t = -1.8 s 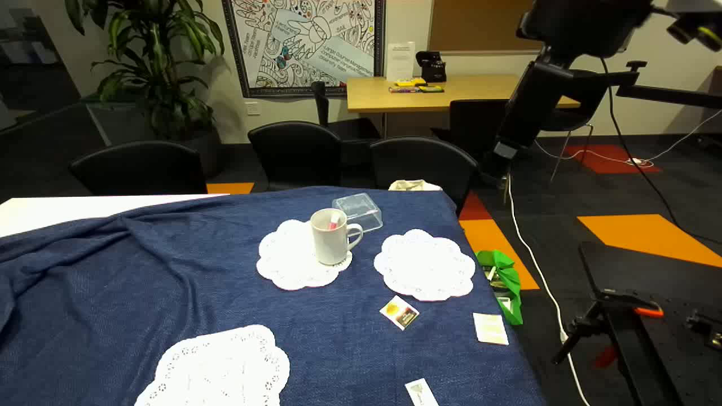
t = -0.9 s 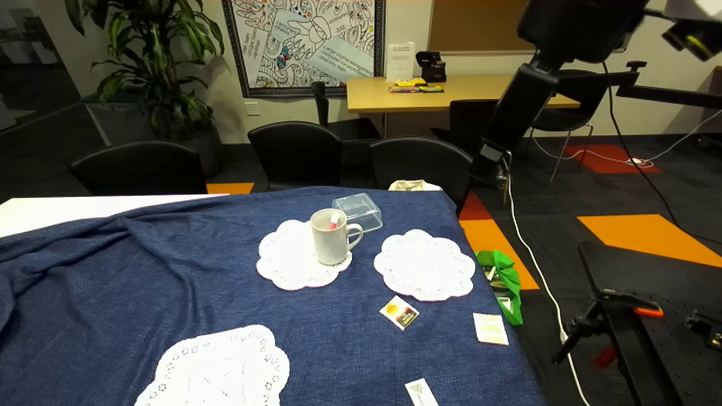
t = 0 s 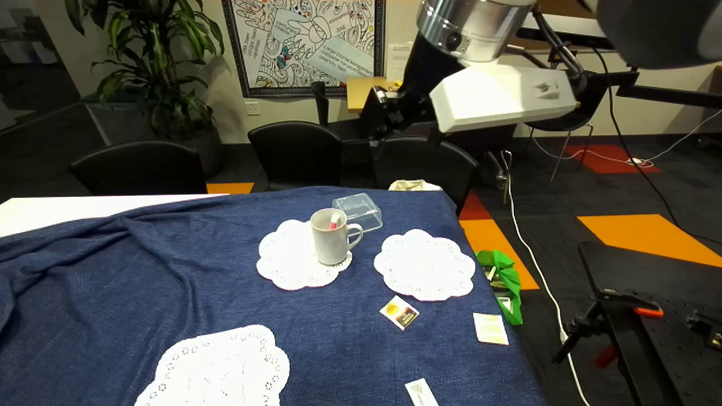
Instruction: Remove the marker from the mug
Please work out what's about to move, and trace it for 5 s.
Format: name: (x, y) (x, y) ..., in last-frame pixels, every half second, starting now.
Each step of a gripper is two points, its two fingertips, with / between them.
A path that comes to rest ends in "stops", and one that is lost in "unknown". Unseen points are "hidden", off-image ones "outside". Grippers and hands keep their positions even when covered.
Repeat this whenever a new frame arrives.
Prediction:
gripper: (427, 144)/(374, 153) (397, 167)/(344, 164) (374, 196)/(325, 191) (370, 194)/(322, 188) (355, 196)/(313, 184) (345, 202)/(308, 188) (343, 197)/(307, 185) (354, 197)/(319, 187) (353, 197)/(318, 187) (346, 199)/(324, 193) (351, 210)/(331, 204)

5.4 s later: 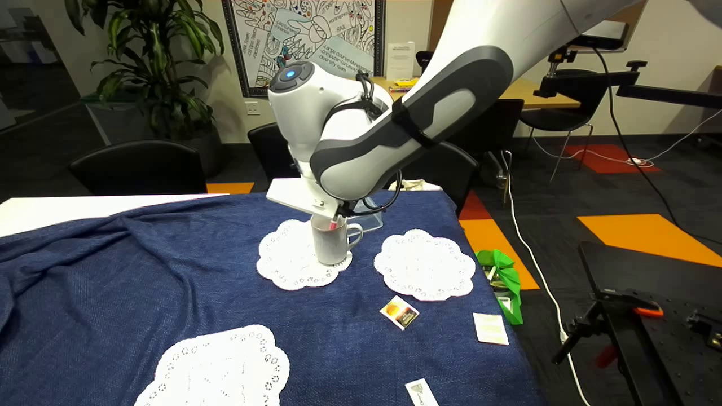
red marker: (332, 236) (332, 236) (332, 236) (332, 236) (332, 236) (332, 236) hidden hidden hidden (325, 219) (316, 201)
gripper: (345, 213)/(330, 208) (338, 213)/(327, 210) (340, 216)/(330, 213) (340, 218)/(331, 215) (338, 221)/(329, 218) (338, 224)/(326, 221) (341, 226)/(328, 222) (340, 227)/(332, 225) (337, 224)/(330, 222) (330, 208)/(323, 206) (319, 181)/(312, 179)

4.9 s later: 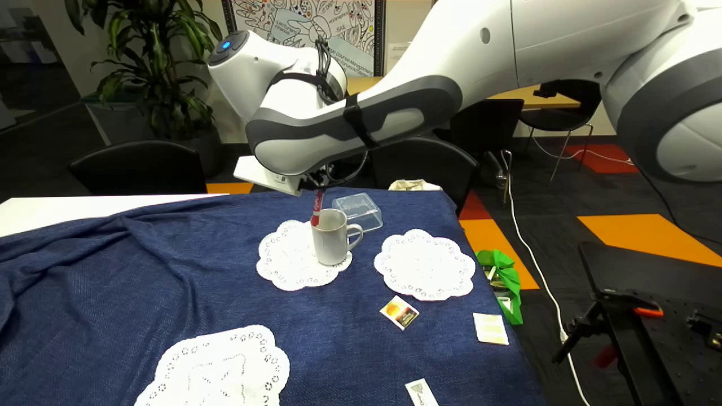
red marker: (318, 203) (310, 197) (301, 191) (304, 190) (330, 198) (342, 208) (357, 230) (372, 251) (378, 267) (374, 282) (367, 294)
gripper: (323, 188)/(316, 186) (311, 165)/(303, 163) (298, 160)/(289, 158) (308, 169)/(298, 168) (336, 177)/(325, 177) (341, 185)/(331, 188) (342, 206)/(333, 211) (359, 230)/(351, 237) (363, 249)/(356, 256) (361, 266)/(355, 274) (356, 279)/(351, 287)

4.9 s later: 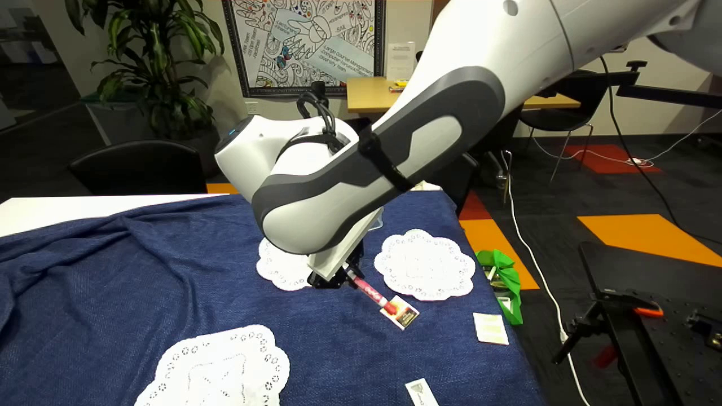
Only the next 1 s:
red marker: (371, 292) (354, 299) (349, 301)
gripper: (359, 277)/(353, 285) (342, 274)/(332, 288) (341, 249)/(310, 278)

